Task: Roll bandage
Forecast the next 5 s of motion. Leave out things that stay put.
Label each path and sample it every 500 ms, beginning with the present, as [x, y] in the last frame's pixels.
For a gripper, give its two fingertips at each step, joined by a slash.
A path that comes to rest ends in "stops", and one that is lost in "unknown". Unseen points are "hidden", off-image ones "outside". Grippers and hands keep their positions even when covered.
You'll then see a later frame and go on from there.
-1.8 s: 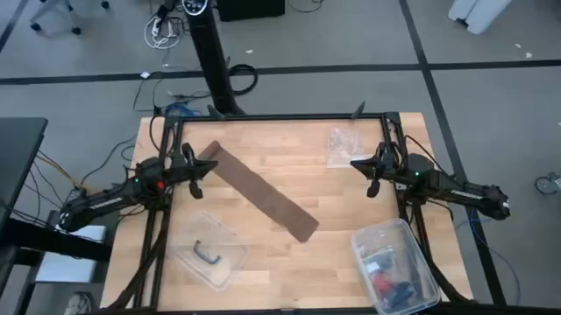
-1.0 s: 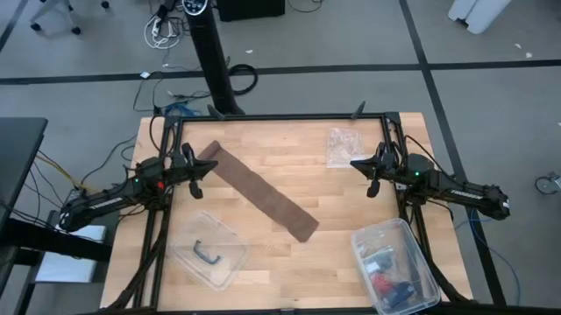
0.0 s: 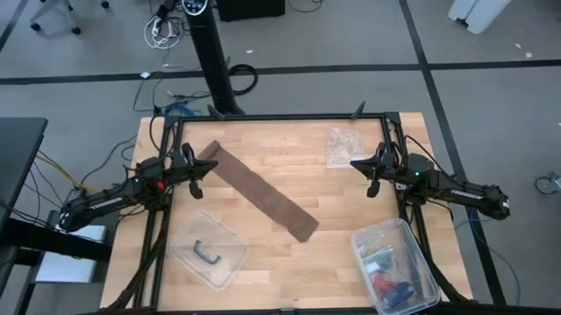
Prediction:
robot's left gripper: [218, 164]/[218, 164] [218, 163]/[218, 163] [210, 166]/[210, 166] [214, 173]/[214, 173] [225, 172]/[225, 172] [224, 159]/[224, 159] [221, 158]/[221, 158] [218, 145]/[218, 145] [213, 149]/[213, 149] [218, 151]/[218, 151] [199, 141]/[199, 141]
robot's right gripper: [351, 163]/[351, 162] [351, 163]/[351, 162] [351, 163]/[351, 162] [351, 163]/[351, 162] [355, 155]/[355, 155] [355, 158]/[355, 158] [333, 169]/[333, 169] [314, 176]/[314, 176] [310, 177]/[310, 177] stops

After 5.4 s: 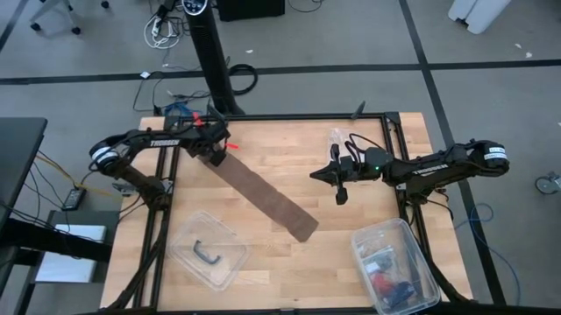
robot's left gripper: [203, 146]/[203, 146] [210, 149]/[210, 149] [208, 145]/[208, 145] [211, 145]/[211, 145] [212, 144]/[212, 144] [212, 145]/[212, 145] [212, 145]/[212, 145] [212, 145]/[212, 145] [213, 150]/[213, 150] [222, 146]/[222, 146] [225, 159]/[225, 159]
robot's right gripper: [310, 175]/[310, 175] [310, 176]/[310, 176] [306, 192]/[306, 192] [308, 227]/[308, 227] [311, 230]/[311, 230] stops

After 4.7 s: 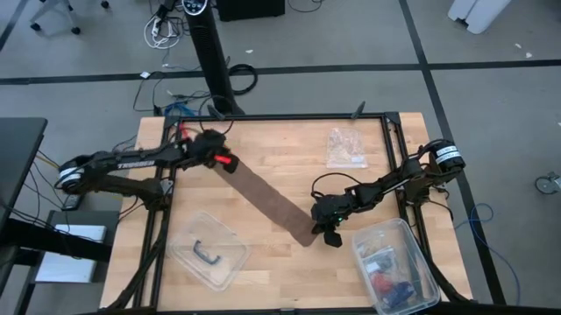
robot's left gripper: [231, 151]/[231, 151] [213, 151]/[213, 151] [213, 155]/[213, 155] [224, 150]/[224, 150] [268, 185]/[268, 185] [294, 227]/[294, 227] [296, 247]/[296, 247] [300, 241]/[300, 241] [299, 233]/[299, 233] [296, 246]/[296, 246] [298, 256]/[298, 256]
robot's right gripper: [314, 233]/[314, 233] [313, 232]/[313, 232] [312, 230]/[312, 229] [311, 226]/[310, 223] [316, 218]/[316, 218] [322, 204]/[322, 204] [321, 204]/[321, 204] [322, 207]/[322, 207] stops

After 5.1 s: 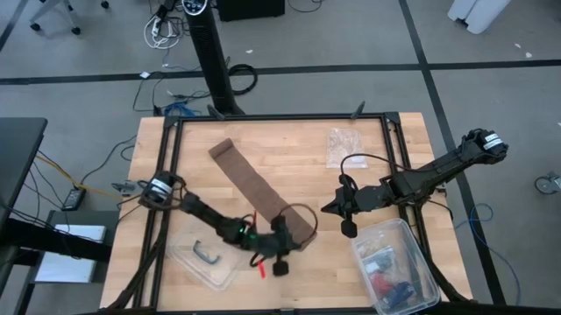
brown elastic bandage: [263, 195] [266, 204] [261, 220] stops
robot's left gripper: [300, 245]/[300, 245] [301, 252]/[301, 252] [289, 273]/[289, 273] [284, 244]/[284, 244] [247, 187]/[247, 187] [228, 167]/[229, 167] [220, 166]/[224, 167] stops
robot's right gripper: [322, 210]/[322, 210] [322, 210]/[322, 210] [323, 212]/[323, 212] [322, 213]/[322, 212] [318, 209]/[318, 209] [305, 210]/[305, 210] [303, 208]/[303, 208] stops

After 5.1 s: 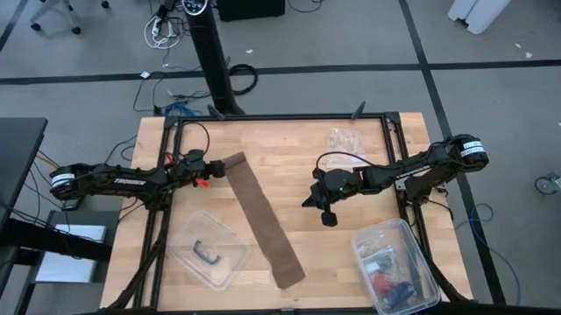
robot's right gripper: [303, 206]/[303, 205] [285, 167]/[285, 166] [255, 158]/[255, 158] [247, 152]/[247, 152] [248, 153]/[248, 153] [248, 155]/[248, 155] stops

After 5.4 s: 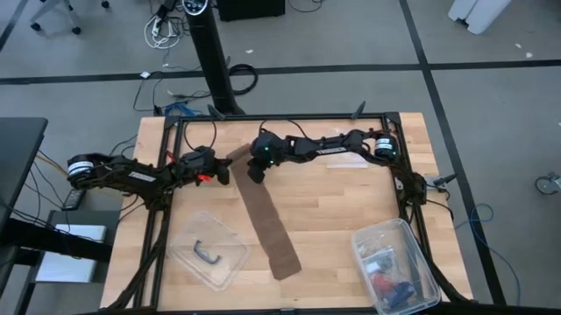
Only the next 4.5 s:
brown elastic bandage: [262, 212] [264, 210] [267, 207] [282, 199] [286, 197] stops
robot's left gripper: [232, 161]/[233, 161] [236, 160]/[236, 160] [242, 158]/[242, 158] [263, 150]/[263, 150] [273, 144]/[273, 144] [274, 147]/[274, 147] [274, 147]/[274, 147] [273, 147]/[273, 149] [275, 150]/[275, 157] [274, 150]/[274, 150]
robot's right gripper: [249, 165]/[250, 164] [275, 198]/[275, 195] [294, 200]/[294, 199] [302, 185]/[302, 185] [313, 158]/[314, 153] [307, 151]/[308, 146] [301, 148]/[302, 144] stops

